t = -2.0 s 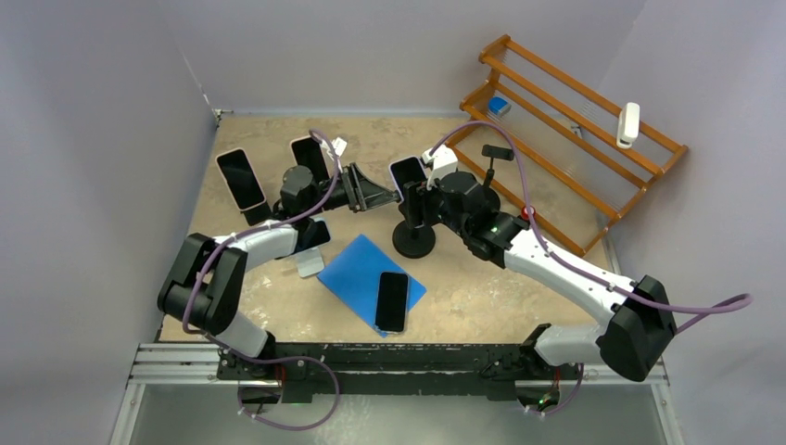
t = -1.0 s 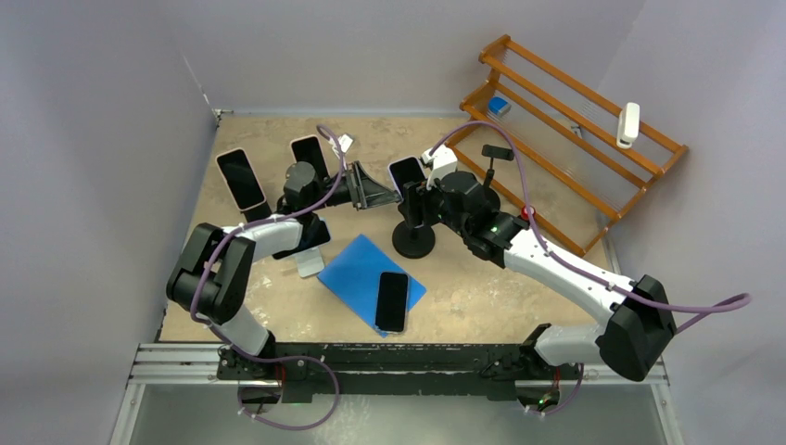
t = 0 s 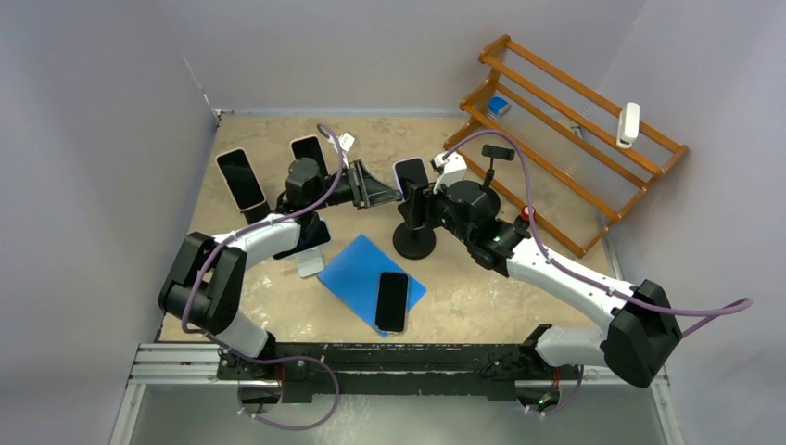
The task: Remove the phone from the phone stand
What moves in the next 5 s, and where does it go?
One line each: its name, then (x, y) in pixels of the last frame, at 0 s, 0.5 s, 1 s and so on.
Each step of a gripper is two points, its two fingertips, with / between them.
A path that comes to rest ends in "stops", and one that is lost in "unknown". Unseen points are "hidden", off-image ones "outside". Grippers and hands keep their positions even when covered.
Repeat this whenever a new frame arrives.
phone in lilac case: (414, 184) (415, 187) (416, 189) (417, 192) (418, 195) (417, 200) (413, 215) (412, 218) (416, 200) (415, 181) (402, 174)
robot's left gripper: (398, 193)/(400, 193) (399, 195)/(401, 195) (399, 196)/(401, 196) (399, 197)/(401, 198) (399, 198)/(402, 199) (399, 199)/(401, 200) (390, 192)/(392, 192) (393, 195)/(394, 195) (389, 207)/(394, 206) (368, 189)/(380, 189) (341, 171)/(358, 174)
robot's right gripper: (402, 206)/(428, 199) (402, 208)/(427, 201) (403, 210)/(427, 204) (405, 210)/(429, 205) (405, 212)/(428, 207) (404, 214)/(426, 209) (402, 226)/(421, 222) (404, 234)/(423, 227) (408, 217)/(428, 205) (412, 199)/(434, 183) (391, 198)/(419, 183)

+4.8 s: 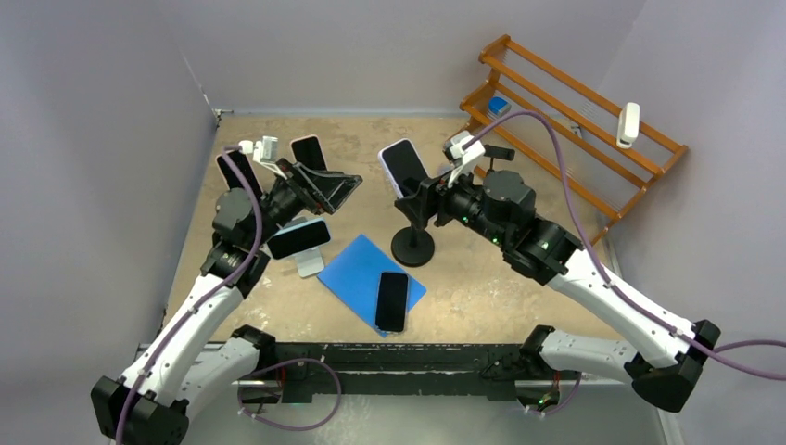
phone in lilac case: (407, 173) (394, 176) (387, 178) (382, 179) (382, 179) (382, 182) (378, 193) (373, 223) (368, 254) (366, 261) (367, 264)
robot's left gripper: (343, 172)/(359, 176) (351, 175)/(367, 179) (367, 180)/(379, 182) (376, 175)/(382, 175) (380, 176)/(381, 176) (379, 177)/(381, 177) (376, 181)/(377, 181) (370, 206)/(371, 207) (366, 239)/(366, 241) (366, 243)/(365, 246) (364, 246)/(364, 249)
robot's right gripper: (398, 199)/(424, 182) (382, 200)/(412, 188) (375, 204)/(406, 194) (368, 205)/(399, 195) (369, 205)/(400, 195) (365, 207)/(399, 196) (359, 214)/(397, 199) (386, 242)/(412, 218) (376, 262)/(385, 244) (368, 267)/(371, 255) (365, 261)/(365, 260)

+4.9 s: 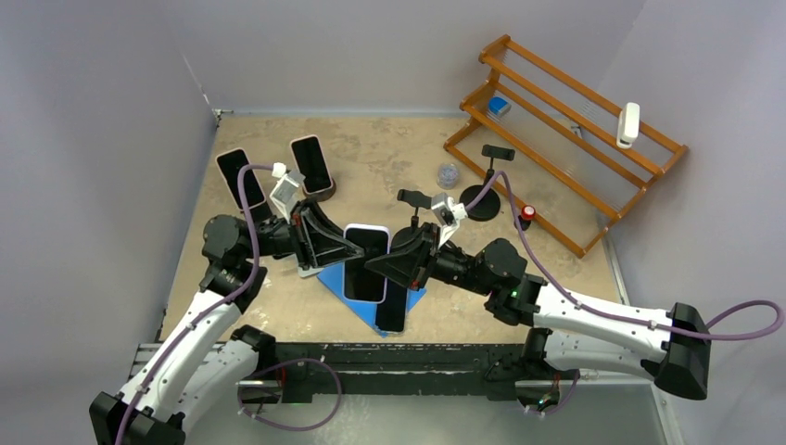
phone in lilac case: (365, 263) (382, 273) (410, 305) (425, 294) (427, 297) stops
robot's left gripper: (365, 245)/(364, 248) (346, 214)/(362, 224) (317, 221)/(343, 225) (315, 224)/(341, 227) (317, 226)/(343, 229) (318, 227)/(343, 229) (318, 227)/(344, 230) (319, 228)/(345, 230) (319, 228)/(345, 230) (323, 229)/(348, 234) (323, 229)/(348, 236)
robot's right gripper: (365, 261)/(366, 260) (382, 270)/(383, 269) (411, 307)/(413, 306) (425, 291)/(426, 291) (427, 293)/(429, 293) (425, 295)/(426, 295) (424, 296)/(429, 298) (425, 295)/(434, 298) (437, 284)/(451, 292) (446, 235)/(464, 242) (412, 234)/(440, 231)

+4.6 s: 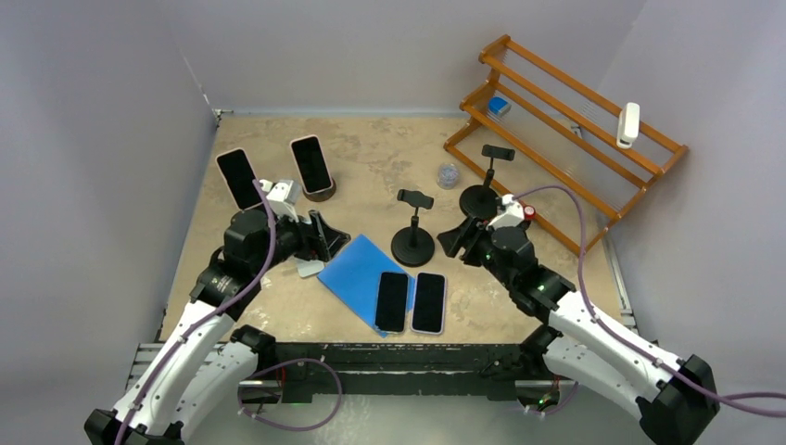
black round-base phone stand: (413, 231) (413, 231) (413, 231) (417, 226) (427, 213) (437, 200) (440, 191) stops
robot's right gripper: (439, 235)/(459, 240) (410, 232)/(438, 229) (402, 224)/(422, 223) (413, 213)/(419, 213) (426, 208)/(432, 208) (440, 185)/(446, 186) (445, 175)/(451, 176) (439, 170)/(452, 173) (425, 173)/(460, 177) (427, 185)/(463, 186) (407, 206)/(433, 191)

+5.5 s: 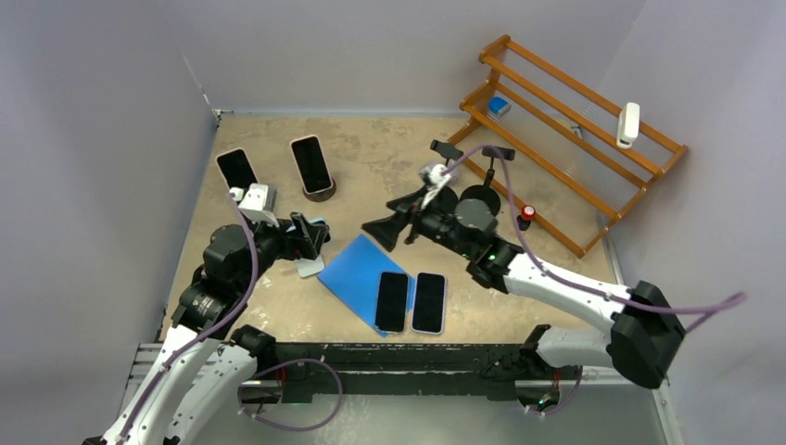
robot's right gripper: (362, 224)/(385, 204) (318, 219)/(341, 200) (296, 221)/(313, 202) (299, 237)/(313, 219) (303, 240)/(318, 218) (319, 223)/(333, 205) (323, 237)/(334, 221) (316, 231)/(325, 218) (311, 234)/(318, 223) (313, 236)/(315, 233) (318, 237)/(319, 234)

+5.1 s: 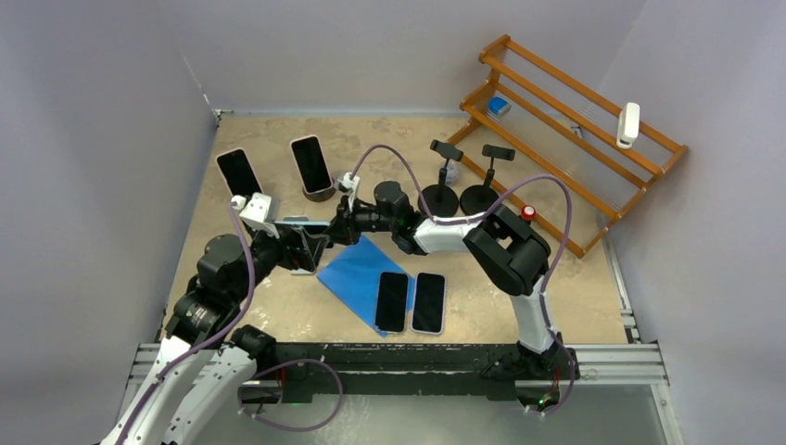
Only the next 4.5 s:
phone in light blue case: (302, 234) (312, 225) (352, 221) (379, 215) (389, 205) (388, 199) (384, 203) (382, 217) (384, 242) (381, 261)
robot's left gripper: (294, 225)/(328, 235) (284, 223)/(319, 232) (271, 221)/(305, 228) (323, 225)/(344, 227) (357, 220)/(366, 220) (365, 208)/(369, 206) (370, 201)/(373, 199) (356, 199)/(364, 201) (359, 226)/(365, 237) (370, 251)/(367, 262)
robot's right gripper: (319, 236)/(320, 234) (332, 227)/(333, 225) (370, 227)/(372, 225) (398, 229)/(400, 228) (409, 217)/(409, 216) (406, 212)/(406, 212) (399, 216)/(399, 216) (406, 224)/(407, 224) (410, 251)/(411, 250) (403, 265)/(404, 263)

